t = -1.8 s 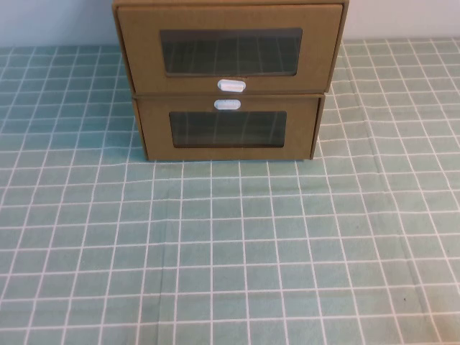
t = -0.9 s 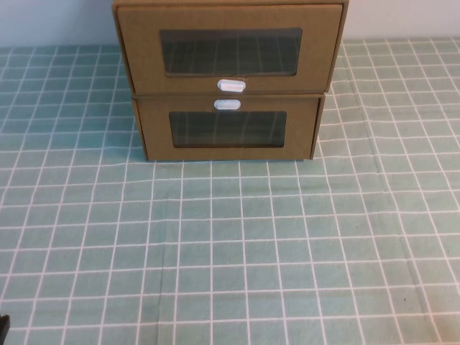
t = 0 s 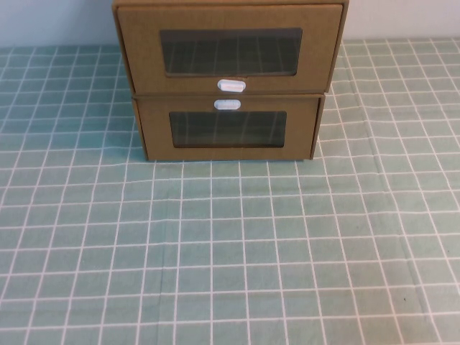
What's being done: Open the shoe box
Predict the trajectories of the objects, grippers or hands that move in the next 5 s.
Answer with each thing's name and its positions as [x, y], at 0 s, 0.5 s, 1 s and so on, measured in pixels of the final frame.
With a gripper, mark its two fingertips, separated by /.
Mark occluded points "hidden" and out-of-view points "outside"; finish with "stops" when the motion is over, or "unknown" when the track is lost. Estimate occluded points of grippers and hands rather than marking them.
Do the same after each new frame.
brown shoe box drawer with white handle: [231, 50] [231, 50] [231, 50] [231, 50] [231, 50] [231, 50] [231, 50] [232, 54] [234, 60] stops
left gripper: outside outside outside outside outside outside outside [229, 1]/[224, 0] [238, 4]/[235, 1] stops
right gripper: outside outside outside outside outside outside [354, 63]/[351, 72] [275, 108]/[273, 120] [242, 102]/[239, 117] [237, 98]/[235, 112] [235, 99]/[234, 109]

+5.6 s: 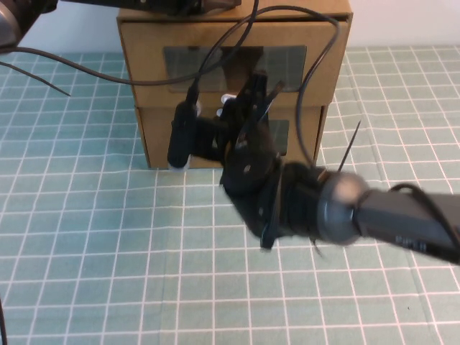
brown shoe box drawer with white handle: [234, 64] [232, 91] [231, 101] stops
left gripper: [239, 4]/[236, 1] [231, 1]/[227, 0] [229, 1]/[225, 0] [224, 1]/[220, 0] outside outside [14, 177]/[4, 172] [18, 188]/[7, 183] outside outside [11, 316]/[2, 314]
right gripper: [233, 99]/[232, 106] [233, 163]/[232, 170] [234, 186]/[232, 195] [211, 191]/[207, 205] [237, 153]/[234, 164] [372, 135]/[368, 144] outside outside outside outside outside

